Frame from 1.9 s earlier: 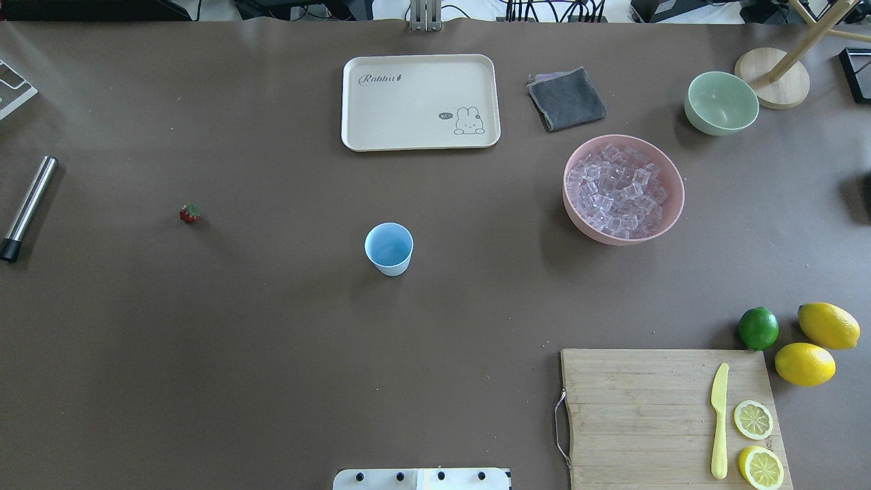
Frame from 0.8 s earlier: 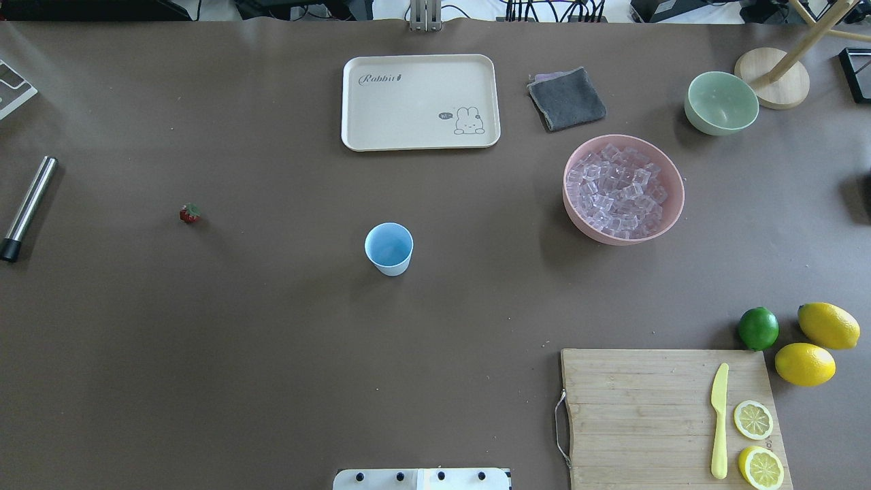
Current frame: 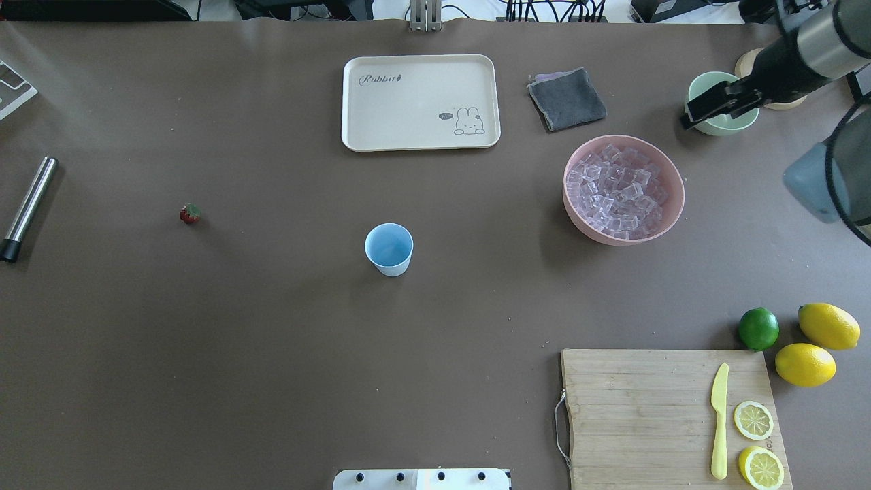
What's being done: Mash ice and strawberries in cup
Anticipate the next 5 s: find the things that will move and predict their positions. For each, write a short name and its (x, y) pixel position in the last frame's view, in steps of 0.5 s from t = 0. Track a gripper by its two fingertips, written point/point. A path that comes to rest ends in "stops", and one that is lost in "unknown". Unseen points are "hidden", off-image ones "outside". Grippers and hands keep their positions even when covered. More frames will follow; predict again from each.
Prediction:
clear ice cube: (591, 203) (591, 203) (591, 203) (591, 203) (591, 203) (591, 203) (591, 201) (592, 187) (541, 154) (413, 162) hidden
robot's left gripper: outside outside outside outside outside outside outside outside outside outside outside/(2, 94)
robot's right gripper: (606, 157)/(648, 147) (579, 193)/(621, 183) (588, 198)/(627, 188) (589, 199)/(627, 190) (581, 199)/(619, 191) (583, 205)/(619, 198) (588, 206)/(607, 202) (590, 196)/(603, 193) (555, 159)/(569, 157) (422, 170)/(439, 170) (375, 220)/(392, 220)

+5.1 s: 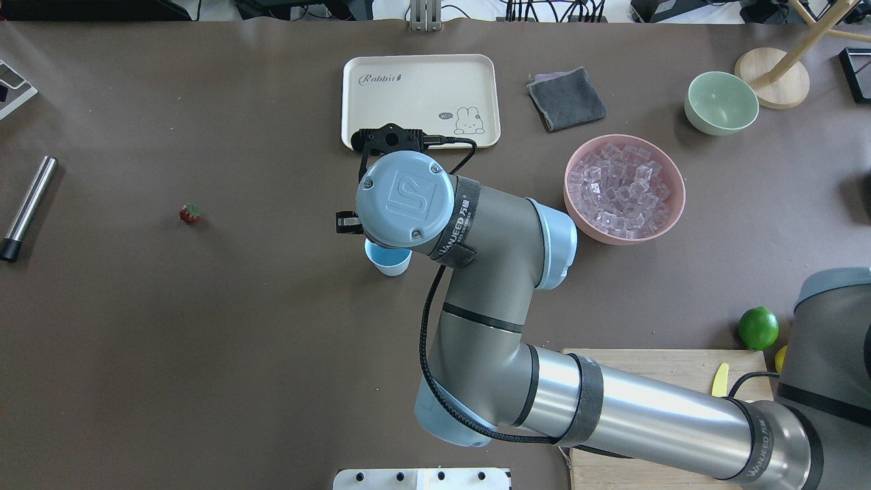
robot's left gripper: outside/(2, 94) outside/(2, 97) outside/(6, 98) outside/(7, 98) outside/(7, 98) outside/(13, 101) outside/(22, 107) outside/(21, 111) outside/(27, 114) stops
robot's right gripper: (377, 225)/(393, 225) (380, 230)/(396, 230) (377, 237)/(393, 236) (362, 209)/(415, 208) (475, 160)/(532, 150) (576, 169)/(626, 148) (601, 179)/(643, 151) (627, 181)/(667, 149) (608, 197)/(646, 164) (611, 202)/(646, 169) (619, 198)/(651, 166)

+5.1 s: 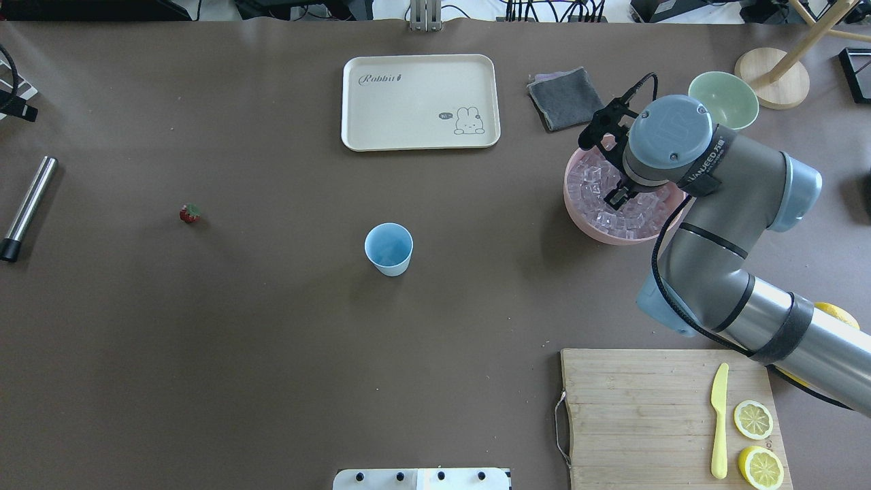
robot's right gripper: (620, 197)/(650, 167) (625, 196)/(650, 171) (624, 193)/(647, 170) (626, 190)/(643, 173) (628, 186)/(638, 176) (630, 182)/(638, 174) (626, 191)/(655, 164) (624, 194)/(654, 168) (621, 199)/(650, 175) (625, 202)/(647, 184) (625, 200)/(644, 185)

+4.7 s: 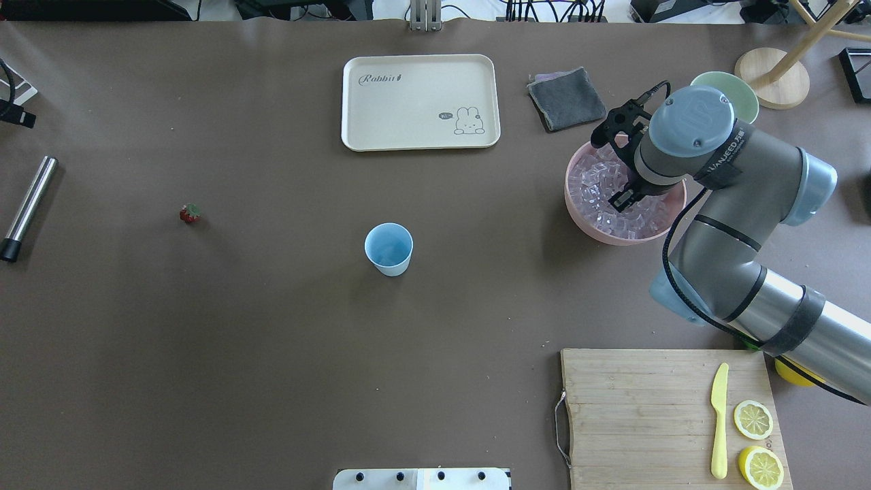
clear ice cube: (614, 206) (614, 206) (595, 190) (466, 182) (400, 178) hidden hidden (386, 255) stops
robot's left gripper: outside/(31, 121) outside/(31, 122) outside/(31, 121) outside/(33, 120) outside/(34, 118) outside/(35, 119) outside/(37, 118) outside/(41, 118) (3, 107)/(50, 122) (26, 113)/(72, 128) (36, 111)/(81, 127)
robot's right gripper: (625, 202)/(646, 184) (627, 198)/(641, 187) (618, 182)/(630, 173) (508, 165)/(523, 158) (390, 206)/(406, 201) (379, 230)/(394, 225) (381, 231)/(396, 227) (367, 225)/(411, 212) (478, 180)/(527, 159) (608, 181)/(650, 152) (631, 193)/(671, 166)

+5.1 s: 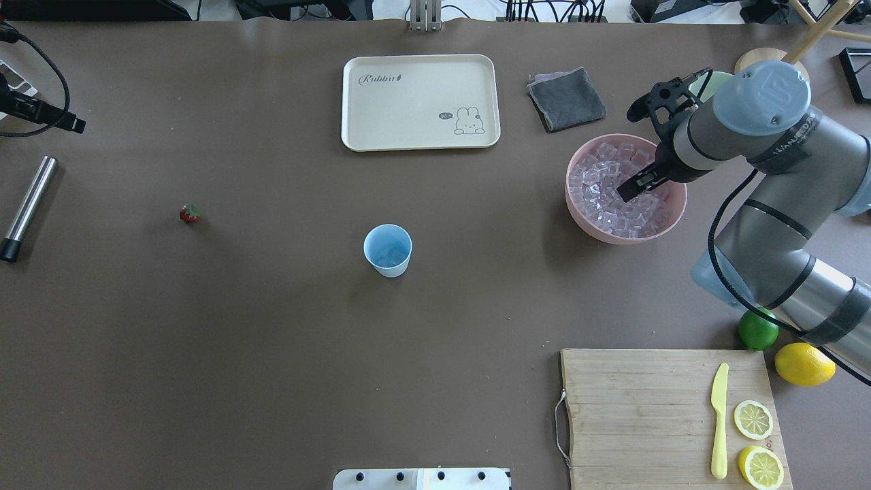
robot's left gripper: (37, 111)/(81, 127) (47, 111)/(91, 127) (50, 109)/(94, 125) (52, 110)/(95, 126) (52, 113)/(96, 129) (52, 113)/(95, 129) (51, 113)/(96, 129) (54, 113)/(98, 130) (54, 114)/(98, 132) (51, 118)/(95, 135) (48, 121)/(92, 138)
robot's right gripper: (627, 193)/(668, 169) (618, 191)/(663, 175) (615, 192)/(660, 178) (616, 191)/(662, 178) (615, 189)/(659, 176) (623, 185)/(644, 179) (625, 184)/(641, 179) (628, 182)/(638, 179) (629, 174)/(662, 166) (625, 179)/(668, 168) (624, 179)/(666, 168)

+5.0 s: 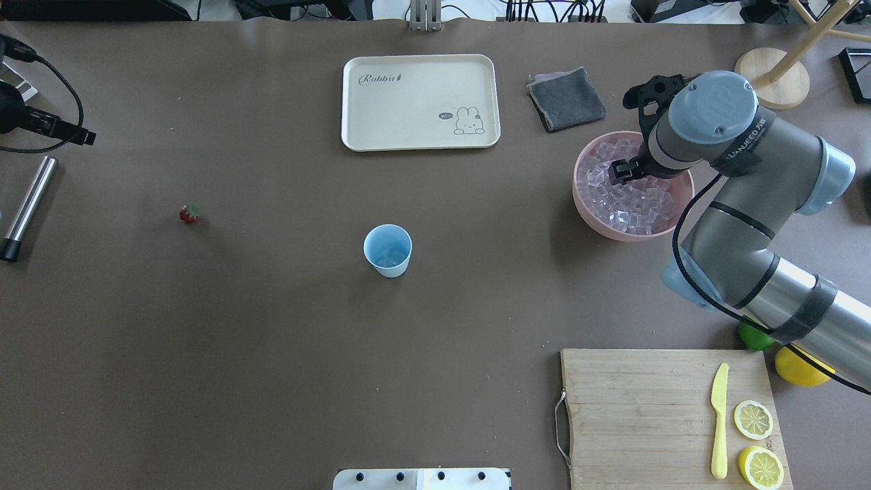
clear ice cube: (612, 180) (609, 177) (609, 174) (593, 175) (537, 181) (481, 188) (404, 204) hidden hidden (392, 252) (392, 252)
robot's left gripper: (48, 121)/(92, 138) (50, 121)/(94, 138) (51, 120)/(95, 138) (51, 120)/(95, 138) (51, 121)/(94, 138) (51, 120)/(95, 138) (57, 115)/(100, 132) (65, 110)/(110, 125) (72, 111)/(117, 125) (112, 123)/(156, 138) (168, 200)/(211, 212)
robot's right gripper: (624, 179)/(666, 168) (620, 178)/(661, 168) (620, 177)/(658, 166) (626, 174)/(645, 168) (626, 166)/(646, 160) (566, 168)/(588, 164) (427, 210)/(450, 209) (384, 233)/(405, 232) (372, 238)/(396, 237) (363, 202)/(420, 200) (562, 133)/(616, 118)

